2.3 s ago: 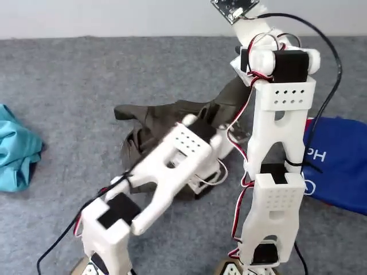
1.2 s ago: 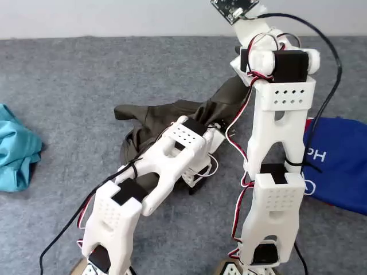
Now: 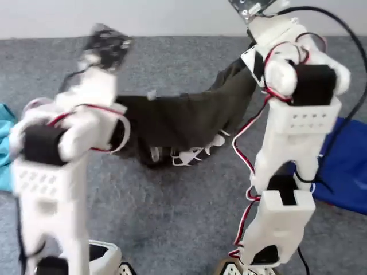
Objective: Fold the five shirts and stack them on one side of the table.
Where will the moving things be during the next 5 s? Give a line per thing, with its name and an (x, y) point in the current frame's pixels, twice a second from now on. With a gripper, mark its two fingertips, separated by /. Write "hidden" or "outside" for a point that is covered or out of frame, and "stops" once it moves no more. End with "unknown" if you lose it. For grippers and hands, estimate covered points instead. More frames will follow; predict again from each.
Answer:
dark olive T-shirt: (175, 119) (158, 96) (172, 111) (182, 139) (173, 134) (165, 123) (162, 109) (163, 111) (165, 123) (167, 135) (170, 143)
left gripper: (109, 115)/(114, 119) (30, 66)/(36, 67) (0, 71)/(4, 74) (4, 110)/(7, 115) (22, 86)/(28, 86) (36, 58)/(43, 55) (45, 37)/(51, 35) (54, 50)/(60, 50) (63, 82)/(68, 83) (72, 114)/(77, 116) (70, 136)/(79, 138)
right gripper: (250, 64)/(255, 68) (281, 45)/(288, 47) (343, 44)/(350, 46) (349, 120)/(354, 123) (291, 77)/(296, 80) (246, 43)/(251, 45) (230, 32)/(235, 34) (229, 50)/(234, 52) (233, 85)/(237, 87) (236, 120)/(240, 122) (239, 136)/(246, 137)

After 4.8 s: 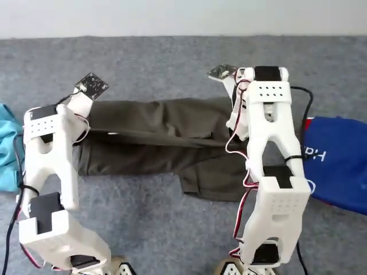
left gripper: (77, 133)/(82, 135) (60, 142)/(75, 143) (101, 138)/(118, 142) (120, 147)/(135, 149) (111, 136)/(119, 138) (89, 134)/(104, 135) (103, 143)/(120, 146) (102, 138)/(119, 140) (104, 138)/(121, 140) (112, 135)/(118, 136) (97, 127)/(103, 129)
right gripper: (237, 141)/(242, 143) (240, 129)/(252, 129) (236, 124)/(250, 122) (243, 122)/(256, 120) (246, 121)/(259, 119) (246, 122)/(259, 120) (245, 127)/(257, 124) stops

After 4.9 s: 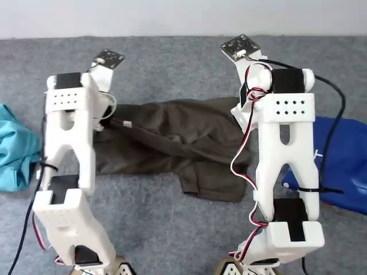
left gripper: (100, 123)/(105, 125) (87, 146)/(93, 147) (62, 153)/(71, 154) (37, 161)/(50, 161) (11, 169)/(29, 167) (11, 168)/(28, 167) (11, 168)/(28, 166) (10, 167)/(28, 165) (10, 167)/(28, 165) (17, 165)/(35, 162) (17, 165)/(35, 162)
right gripper: (244, 128)/(257, 126) (244, 128)/(257, 126) (235, 142)/(247, 140) (227, 157)/(238, 154) (218, 171)/(228, 167) (216, 172)/(224, 170) (213, 174)/(221, 172) (211, 175)/(217, 174) (234, 166)/(240, 165) (220, 160)/(228, 157) (206, 165)/(215, 161)

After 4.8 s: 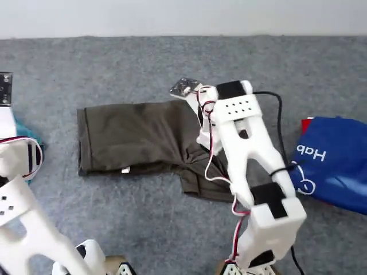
left gripper: (21, 164)/(39, 160) (11, 168)/(29, 166) (11, 168)/(29, 166) (11, 168)/(29, 166) (11, 168)/(29, 166) (57, 152)/(76, 150) (87, 167)/(107, 168) (74, 167)/(92, 168) (67, 155)/(85, 154) (68, 134)/(87, 132) (67, 126)/(86, 124)
right gripper: (211, 156)/(221, 152) (198, 178)/(206, 174) (202, 156)/(210, 154) (186, 179)/(193, 176) (185, 168)/(192, 165) (213, 143)/(220, 141) (220, 147)/(227, 146) (226, 149)/(233, 148) (223, 147)/(230, 146) (225, 171)/(232, 169) (216, 174)/(223, 173)

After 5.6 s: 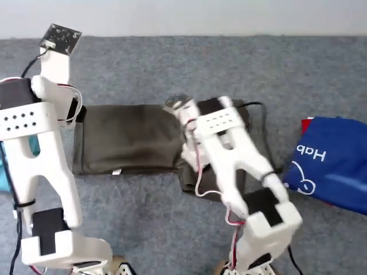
dark olive T-shirt: (167, 144) (167, 144) (167, 144) (167, 144) (167, 144) (165, 141) (163, 138) stops
left gripper: (63, 120)/(83, 119) (84, 121)/(102, 122) (120, 132)/(136, 136) (188, 172)/(202, 184) (209, 188)/(220, 199) (219, 177)/(224, 180) (213, 156)/(217, 160) (201, 141)/(208, 144) (192, 135)/(206, 140) (200, 152)/(213, 160) (177, 146)/(191, 151)
right gripper: (201, 173)/(208, 171) (220, 170)/(227, 168) (248, 170)/(255, 170) (287, 181)/(294, 183) (291, 187)/(298, 189) (291, 187)/(298, 189) (291, 187)/(298, 189) (291, 187)/(298, 189) (291, 187)/(298, 189) (291, 187)/(298, 190) (288, 190)/(295, 192)

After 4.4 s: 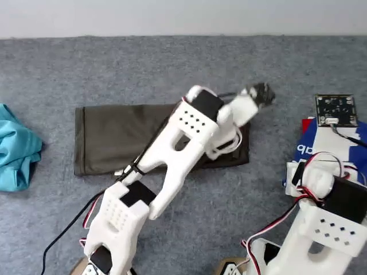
dark olive T-shirt: (162, 137) (162, 137) (162, 137) (162, 137) (162, 137) (162, 137) (162, 137) (162, 137) (160, 136) (171, 135) (164, 135)
left gripper: (206, 152)/(219, 161) (175, 151)/(189, 156) (183, 125)/(198, 129) (193, 130)/(206, 134) (202, 135)/(214, 139) (162, 113)/(177, 116) (75, 128)/(93, 128) (81, 148)/(102, 148) (79, 126)/(84, 127) (119, 117)/(124, 117) (94, 121)/(100, 122)

